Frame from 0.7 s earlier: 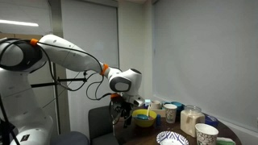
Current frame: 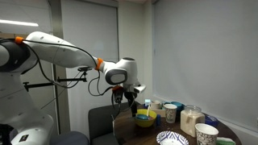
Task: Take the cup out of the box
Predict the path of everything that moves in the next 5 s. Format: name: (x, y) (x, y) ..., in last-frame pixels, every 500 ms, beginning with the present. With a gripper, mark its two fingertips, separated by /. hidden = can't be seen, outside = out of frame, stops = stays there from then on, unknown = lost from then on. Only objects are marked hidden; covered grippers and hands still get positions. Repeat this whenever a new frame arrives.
white cup: (156, 107) (156, 107) (156, 107) (156, 107) (156, 107) (156, 107) (156, 107) (156, 104) (150, 92) (141, 93) (138, 95)
gripper: (134, 117)/(131, 108) (147, 102)/(143, 97) (148, 102)/(145, 97) (153, 101)/(149, 96) (159, 101)/(155, 96) (161, 104)/(158, 100) (158, 108)/(157, 106) (157, 104)/(157, 104) (151, 89)/(151, 89) (143, 93)/(143, 92) (139, 94)/(139, 94)

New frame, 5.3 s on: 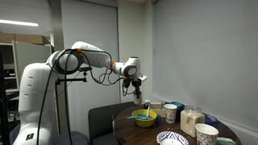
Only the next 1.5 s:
white cup: (137, 98) (135, 101) (133, 104) (132, 107)
gripper: (138, 98)/(138, 98) (135, 100)/(135, 100) (133, 102)/(133, 102) (133, 106)/(133, 105)

